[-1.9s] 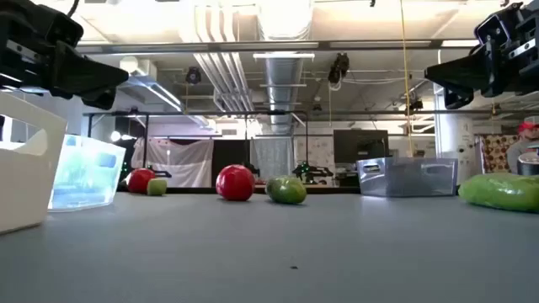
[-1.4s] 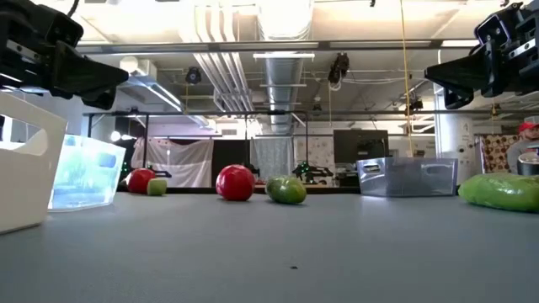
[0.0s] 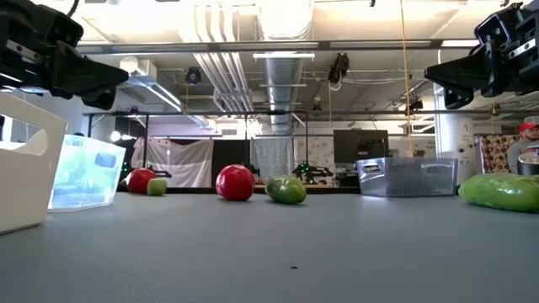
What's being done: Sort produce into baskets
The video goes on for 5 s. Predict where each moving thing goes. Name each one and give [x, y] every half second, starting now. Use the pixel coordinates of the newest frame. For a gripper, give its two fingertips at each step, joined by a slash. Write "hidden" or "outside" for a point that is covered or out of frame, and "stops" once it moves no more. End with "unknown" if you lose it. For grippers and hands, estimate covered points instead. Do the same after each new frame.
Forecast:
green oval fruit: hidden hidden hidden hidden hidden hidden hidden hidden hidden [10, 135] [42, 150]
robot's left gripper: [125, 76]/[125, 76] [125, 76]/[125, 76] [123, 13]/[123, 13] [106, 37]/[106, 37] [60, 41]/[60, 41] outside outside/[53, 133] outside/[48, 175] outside/[44, 208] outside/[33, 163] [54, 120]/[72, 121]

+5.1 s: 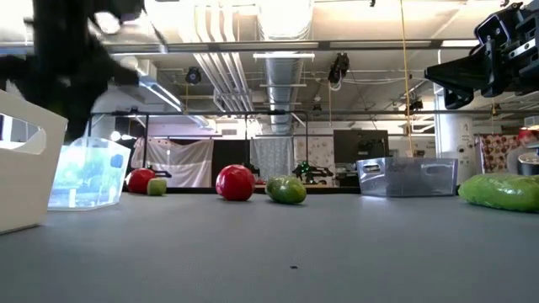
clear plastic basket: [77, 173] [77, 173] [94, 175] stops
green oval fruit: [49, 153] [83, 181] [112, 182] [115, 186] [118, 189] stops
green oval fruit: [157, 187] [157, 187] [157, 187] [157, 187] [157, 187] [157, 187] [157, 187] [172, 140] [114, 94] [113, 148] [106, 186]
robot's left gripper: [57, 141]/[74, 143] [53, 185]/[73, 189] [110, 155]/[139, 149] [150, 123]/[177, 122] [138, 150]/[167, 148] [142, 182]/[171, 180] [149, 189]/[171, 189] [171, 147]/[182, 147] [111, 88]/[114, 80] [122, 165]/[128, 164] [124, 161]/[140, 159]
robot's right gripper: [428, 76]/[428, 76] [428, 76]/[428, 76] [428, 76]/[428, 76] [428, 76]/[428, 76] [428, 76]/[428, 76] [428, 76]/[428, 76] [428, 76]/[428, 76] [428, 76]/[428, 76] [428, 75]/[428, 75] [423, 41]/[423, 41] [416, 21]/[415, 25]

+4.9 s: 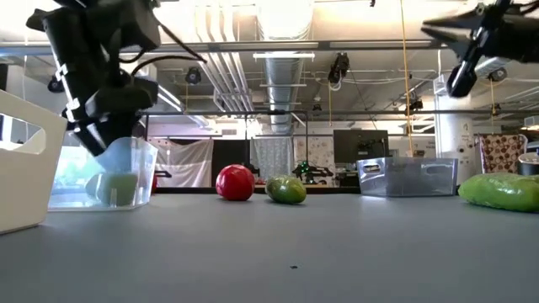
green oval fruit: hidden hidden hidden hidden hidden hidden hidden hidden hidden [154, 151] [103, 119]
robot's left gripper: [117, 171]/[130, 170] [126, 125]/[145, 126] [111, 150]/[133, 156] [111, 164]/[118, 173] [100, 172]/[100, 179] [111, 179]/[115, 184] [132, 166]/[140, 166] [121, 172]/[146, 173] [119, 190]/[144, 191] [144, 172]/[156, 172] [113, 119]/[119, 112]
robot's right gripper: [419, 31]/[418, 32] outside/[380, 3] outside/[352, 3] outside/[365, 9] outside/[377, 20] outside/[380, 18] outside/[381, 25] [372, 11]/[374, 35] stops

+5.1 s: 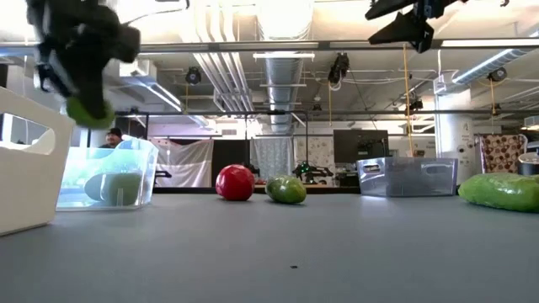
green oval fruit: [90, 111] [61, 154] hidden [51, 185] stops
green oval fruit: hidden hidden hidden hidden hidden hidden [290, 181] [265, 188] [266, 190] [262, 191] [225, 169]
robot's left gripper: [98, 127]/[104, 121] [53, 171]/[54, 173] [56, 156]/[51, 164] [91, 116]/[89, 104] [50, 19]/outside outside [47, 38]/outside [136, 77]/[110, 47] [225, 110]/[223, 91] [256, 168]/[273, 164] [263, 200]/[278, 204]
robot's right gripper: [368, 18]/[370, 39] [425, 37]/[424, 60] outside outside outside outside [293, 153]/[297, 158] [268, 126]/[276, 136] [360, 23]/[360, 55] [376, 20]/[371, 52] [389, 8]/[379, 44]

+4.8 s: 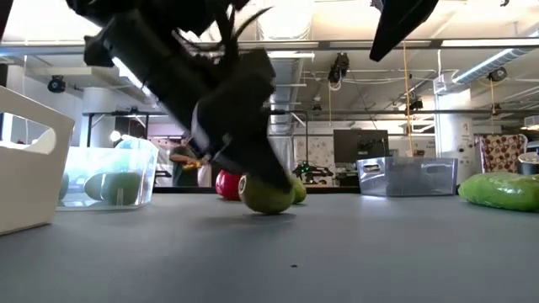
green oval fruit: [267, 191] [162, 137] [78, 93] hidden hidden hidden hidden hidden hidden hidden hidden
green cucumber: [286, 190] [286, 190] [285, 190] [283, 190] [293, 187] [350, 172] [398, 166] [406, 185] stops
green cucumber: [503, 192] [503, 192] [503, 192] [503, 192] [503, 192] [503, 192] [503, 192] [503, 192] [503, 192] [503, 192] [472, 193]
robot's left gripper: [269, 186]/[287, 188] [250, 132]/[259, 127] [66, 126]/[63, 123] [34, 176]/[27, 182] [79, 88]/[75, 69] [152, 32]/outside [169, 40]/[177, 10] [160, 42]/[168, 12] [146, 13]/outside outside outside
robot's right gripper: [386, 13]/[377, 48] outside/[379, 30] [354, 4]/[359, 39] [274, 110]/[304, 122] [281, 183]/[301, 185] [362, 118]/[374, 118] [399, 164]/[409, 167] [384, 162]/[399, 168] [385, 111]/[413, 112] [446, 152]/[495, 147] [430, 185]/[457, 187]

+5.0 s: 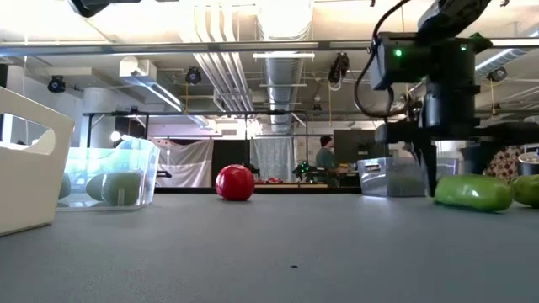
green cucumber: [472, 193] [381, 110] [396, 139] [410, 168] [419, 185] stops
green cucumber: [529, 190] [529, 190] [529, 190] [529, 190] [529, 190] [529, 190] [529, 190] [510, 175] [468, 157] [433, 172] [414, 181]
robot's left gripper: outside outside [117, 4]/outside [120, 6]/outside [120, 8]/outside [111, 2]/outside [113, 5]/outside outside outside [121, 4]/outside [117, 5]/outside
robot's right gripper: [430, 185]/[457, 187] [361, 109]/[369, 110] [402, 150]/[397, 149] [404, 167]/[392, 166] [436, 95]/[419, 103] outside/[529, 141] outside/[529, 172] outside [410, 137]/[407, 137] [403, 165]/[396, 163] [414, 139]/[401, 138]

